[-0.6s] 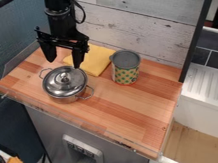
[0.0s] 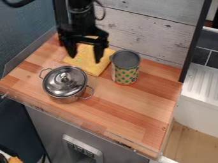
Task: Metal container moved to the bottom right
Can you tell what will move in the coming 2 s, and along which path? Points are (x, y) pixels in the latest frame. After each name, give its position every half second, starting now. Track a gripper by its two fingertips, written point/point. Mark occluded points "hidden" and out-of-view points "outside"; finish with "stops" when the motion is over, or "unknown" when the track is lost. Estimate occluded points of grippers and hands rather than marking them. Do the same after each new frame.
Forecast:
green and yellow patterned can: (125, 67) (125, 67) (125, 68) (126, 72) (127, 85)
black robot gripper: (73, 57)/(97, 63) (109, 46)/(132, 50) (120, 49)/(143, 53) (120, 61)/(143, 64) (119, 73)/(144, 75)

